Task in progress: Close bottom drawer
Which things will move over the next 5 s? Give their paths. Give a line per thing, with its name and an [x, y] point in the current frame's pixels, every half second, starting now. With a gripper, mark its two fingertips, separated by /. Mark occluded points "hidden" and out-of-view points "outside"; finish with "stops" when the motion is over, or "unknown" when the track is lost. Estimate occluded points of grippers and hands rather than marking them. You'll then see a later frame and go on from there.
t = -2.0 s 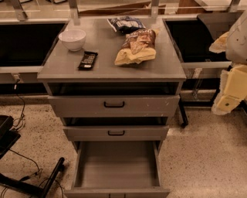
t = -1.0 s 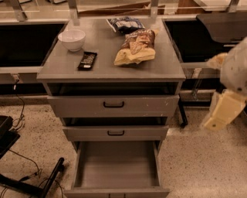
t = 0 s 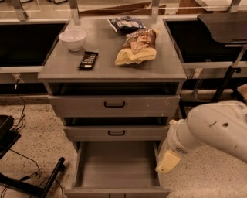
robot gripper with yellow fingers: [159, 171]/[170, 122] [156, 173]/[168, 127] [154, 174]/[167, 132] [157, 186]/[168, 144] [159, 196]/[169, 157] [160, 196]/[167, 166] [160, 196]/[165, 172] [156, 196]/[160, 182] [151, 196]/[155, 192] [146, 196]/[148, 196] [136, 196]/[137, 196]

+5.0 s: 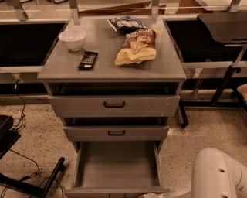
grey drawer with black handle: [117, 173] [117, 172] [117, 171] [118, 166] [118, 159] [118, 157] [117, 154] [117, 151] [117, 149] [117, 146] [117, 145]
robot gripper with yellow fingers: [136, 196]/[137, 196] [135, 196]/[135, 196] [134, 196]/[135, 195] [130, 192]/[131, 189] [126, 183]/[127, 180] [126, 182]/[126, 178] [124, 176]/[125, 173] [124, 172]/[125, 169] [124, 168]/[125, 165] [124, 165]/[125, 161] [125, 162]/[125, 159]

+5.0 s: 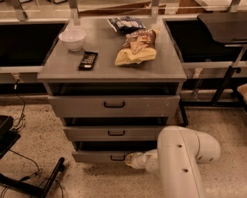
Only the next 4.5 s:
robot gripper with yellow fingers: [125, 162]/[125, 159] [125, 163]/[126, 158] [124, 169]/[126, 155] [126, 175]/[128, 150] [125, 172]/[128, 150] [127, 167]/[128, 155] [133, 163]/[133, 160] [139, 161]/[140, 158] [138, 151]/[138, 148] [136, 140]/[137, 137]

